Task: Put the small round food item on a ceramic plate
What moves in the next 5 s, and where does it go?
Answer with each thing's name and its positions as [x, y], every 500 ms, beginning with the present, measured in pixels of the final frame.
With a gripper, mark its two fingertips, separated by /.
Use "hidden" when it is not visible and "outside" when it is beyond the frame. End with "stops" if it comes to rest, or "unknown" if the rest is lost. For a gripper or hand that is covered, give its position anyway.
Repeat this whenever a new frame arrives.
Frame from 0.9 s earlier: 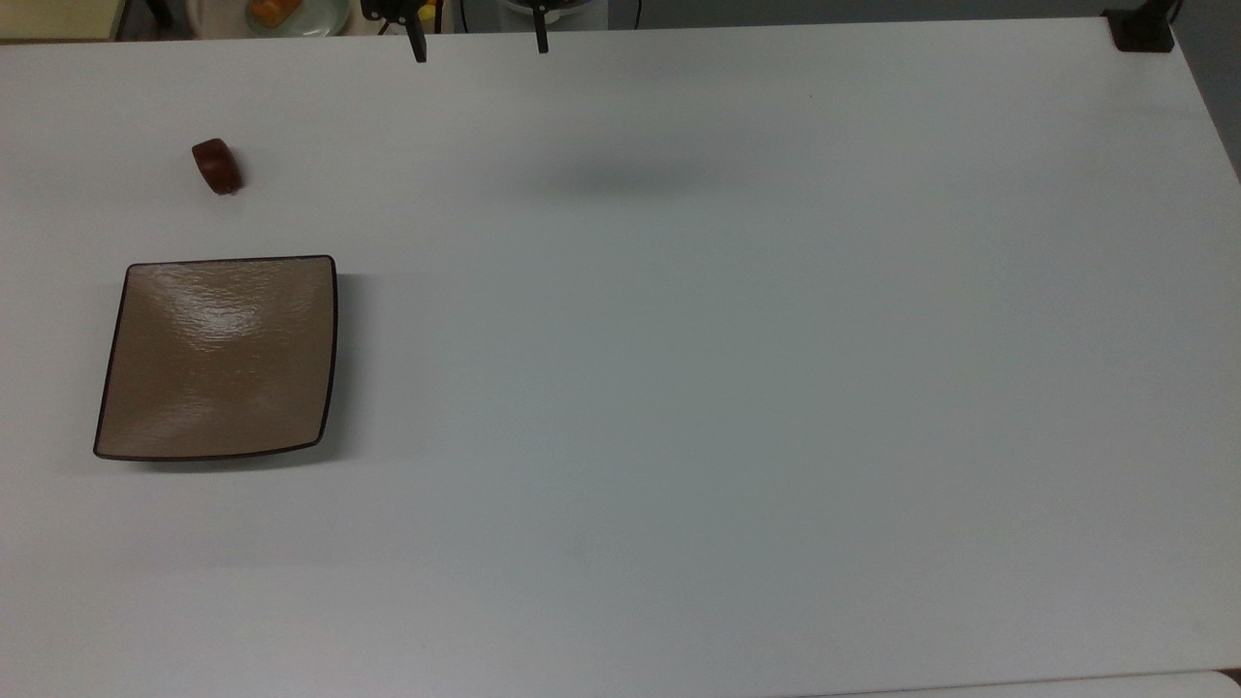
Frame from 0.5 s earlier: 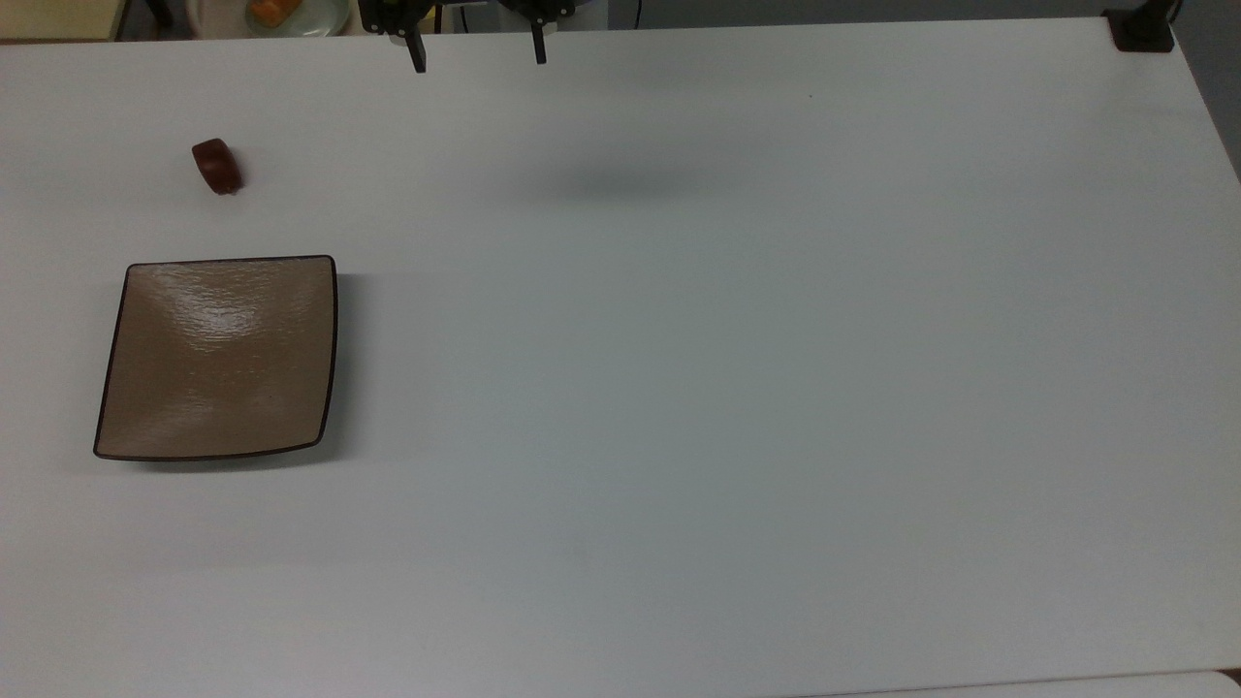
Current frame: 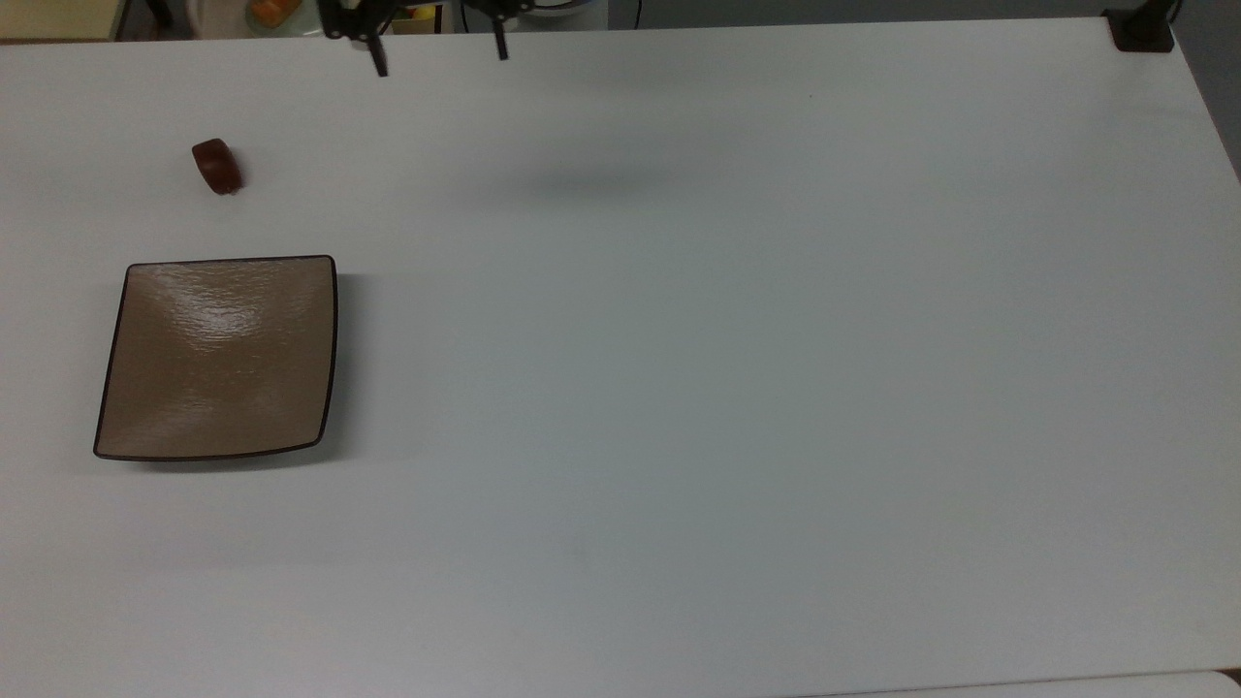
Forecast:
small reddish-brown food piece: [217, 167] [217, 167] [217, 167] [217, 167] [217, 167] [217, 167] [217, 167] [217, 165] [191, 156] [178, 183] [187, 276]
gripper: [390, 68]/[499, 54] [260, 63]/[363, 32] [202, 63]/[300, 35] [176, 103]/[265, 77] [175, 152]/[257, 127] [178, 173]/[256, 149] [188, 178]/[246, 159] [210, 171]/[223, 167] [185, 146]/[196, 143] [165, 169]/[177, 167] [182, 277]/[194, 277]

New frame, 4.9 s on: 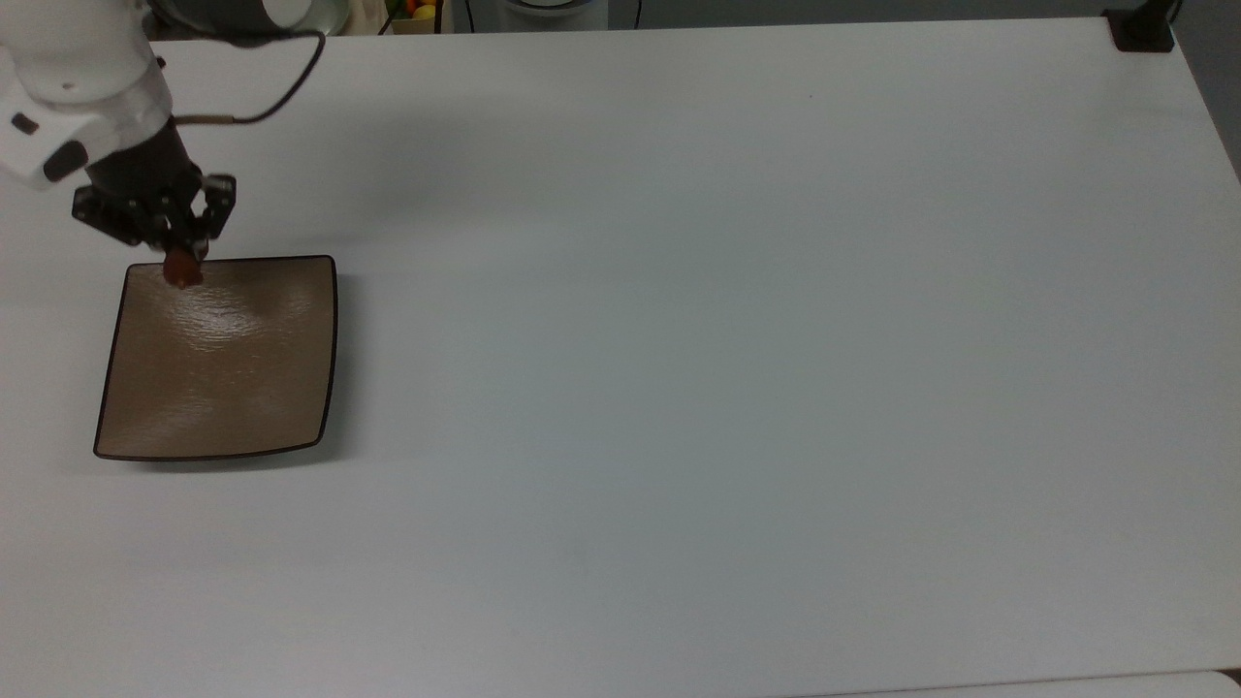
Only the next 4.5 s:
small reddish-brown food piece: [182, 264] [214, 348] [221, 356] stops
gripper: [182, 262]/[194, 261] [213, 350]/[224, 349] [217, 357]/[242, 357] [182, 351]/[273, 349] [166, 343]/[261, 343] [164, 159]/[271, 167] [313, 27]/[426, 28] [442, 35]/[553, 29] [438, 47]/[547, 41] [439, 45]/[549, 39]

